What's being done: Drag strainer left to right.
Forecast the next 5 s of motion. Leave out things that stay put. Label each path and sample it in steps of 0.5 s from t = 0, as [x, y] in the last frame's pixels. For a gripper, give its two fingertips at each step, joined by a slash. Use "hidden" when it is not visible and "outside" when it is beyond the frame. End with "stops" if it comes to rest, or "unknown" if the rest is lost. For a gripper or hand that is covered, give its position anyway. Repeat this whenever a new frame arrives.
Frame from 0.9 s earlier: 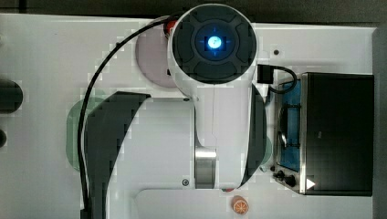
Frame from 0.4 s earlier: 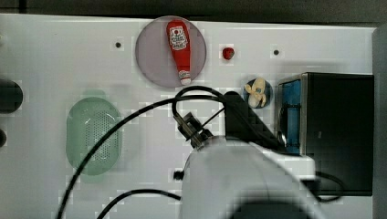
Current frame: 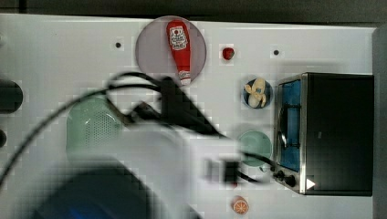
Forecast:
green oval strainer: [94, 136] [94, 136] [94, 136] [94, 136] [94, 136] [95, 135] [101, 132] [110, 129] [130, 130] [157, 130] [181, 130]
gripper: [187, 157]/[154, 119] [93, 162]/[73, 134] [58, 167]/[49, 136] [76, 145]/[74, 118] [108, 144]/[111, 119] [107, 146]/[109, 122] [115, 145]/[118, 121] [130, 142]/[133, 118] [148, 142]/[152, 118] [173, 143]/[176, 119] [196, 141]/[198, 118]

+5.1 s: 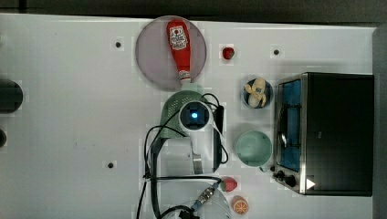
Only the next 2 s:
green oval strainer: [187, 129] [196, 132] [195, 132] hidden [195, 132]
gripper: [200, 143]/[203, 119] [210, 142]/[210, 118] [205, 145]/[202, 119] [205, 142]/[190, 107] [230, 150]/[196, 110]

